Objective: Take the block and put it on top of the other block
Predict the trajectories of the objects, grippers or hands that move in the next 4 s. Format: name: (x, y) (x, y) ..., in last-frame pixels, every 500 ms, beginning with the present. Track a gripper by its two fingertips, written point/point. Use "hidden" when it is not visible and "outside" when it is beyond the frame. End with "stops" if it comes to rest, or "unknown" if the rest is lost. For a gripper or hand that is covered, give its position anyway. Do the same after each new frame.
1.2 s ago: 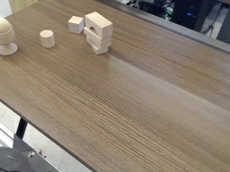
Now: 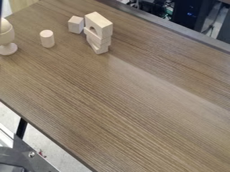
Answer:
wooden cube: (76, 25) (76, 25) (76, 25) (74, 25) hidden (83, 0) (90, 1) (98, 3) (101, 10)
black robot gripper: outside outside (71, 25)/(84, 17) (70, 33)/(81, 26) (69, 16)/(80, 10) (75, 5)/(89, 0) (84, 7)/(99, 1) (92, 9)/(107, 4) (95, 15)/(112, 10)

